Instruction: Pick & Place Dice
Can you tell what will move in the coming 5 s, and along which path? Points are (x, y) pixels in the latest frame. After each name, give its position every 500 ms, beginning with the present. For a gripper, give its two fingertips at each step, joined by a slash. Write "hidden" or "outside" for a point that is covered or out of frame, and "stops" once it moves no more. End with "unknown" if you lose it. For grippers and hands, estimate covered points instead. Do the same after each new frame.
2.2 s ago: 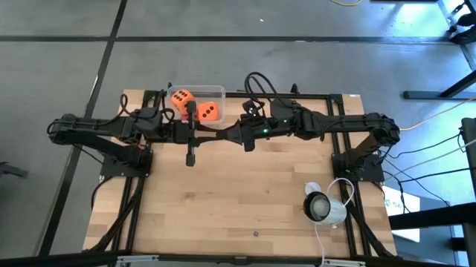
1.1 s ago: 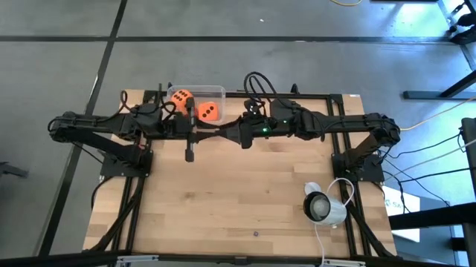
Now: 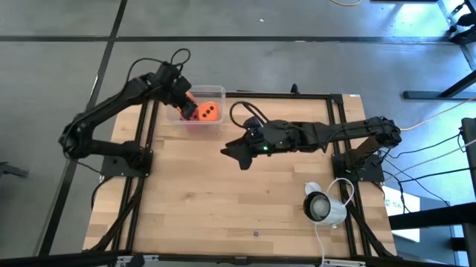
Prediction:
robot's left gripper: (195, 104)/(196, 104) (192, 109)/(192, 110) (190, 108)/(192, 110) (191, 107)/(195, 114) (198, 101)/(200, 108) (197, 142)/(194, 151) (194, 166)/(190, 175) (198, 173)/(194, 182) stops
robot's right gripper: (221, 150)/(226, 144) (222, 152)/(227, 146) (222, 150)/(227, 143) (222, 151)/(228, 144) (242, 177)/(247, 167) (250, 219)/(256, 211) (255, 238)/(263, 231) (252, 231)/(260, 226) (254, 236)/(262, 231) (253, 235)/(259, 231) (252, 232)/(257, 230)

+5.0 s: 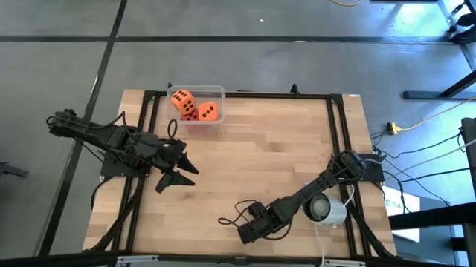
robot's right gripper: (252, 232)/(257, 230) (253, 232)/(256, 230) (251, 229)/(254, 228) (245, 218)/(247, 217) (238, 186)/(240, 185) (236, 182)/(242, 181) (236, 184)/(243, 182) (238, 186)/(243, 185) (237, 184)/(243, 183) (238, 182)/(242, 182) (237, 180)/(239, 179)

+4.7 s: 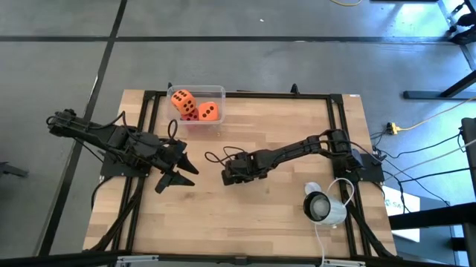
robot's left gripper: (198, 174)/(194, 184) (199, 173)/(194, 184) (203, 162)/(200, 174) (215, 166)/(209, 182) (221, 164)/(216, 181) (221, 165)/(215, 182) (218, 171)/(215, 180) (217, 174)/(216, 176) (217, 170)/(217, 171) (216, 141)/(215, 142) (201, 102)/(201, 103)
robot's right gripper: (237, 180)/(240, 180) (237, 186)/(239, 185) (227, 187)/(229, 186) (213, 172)/(214, 171) (211, 171)/(212, 170) (211, 171)/(211, 171) (211, 173)/(212, 172) (210, 172)/(211, 171) (209, 171)/(211, 168) (210, 157)/(213, 155) (233, 146)/(235, 143)

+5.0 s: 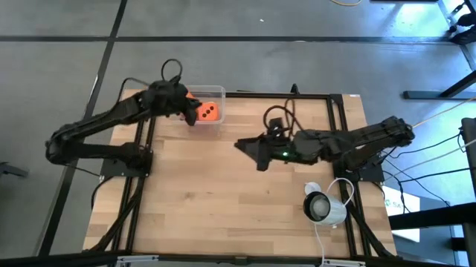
robot's left gripper: (201, 102)/(201, 103) (196, 105)/(196, 105) (196, 104)/(198, 106) (190, 105)/(195, 108) (192, 105)/(192, 112) (178, 127)/(178, 133) (187, 141)/(187, 145) (191, 151)/(191, 155) (192, 147)/(192, 151) stops
robot's right gripper: (233, 146)/(235, 143) (258, 139)/(262, 135) (269, 135)/(273, 130) (270, 136)/(274, 131) (298, 126)/(304, 122) (301, 143)/(305, 140) (295, 148)/(295, 145) (292, 150)/(292, 147) (293, 145)/(294, 143) stops

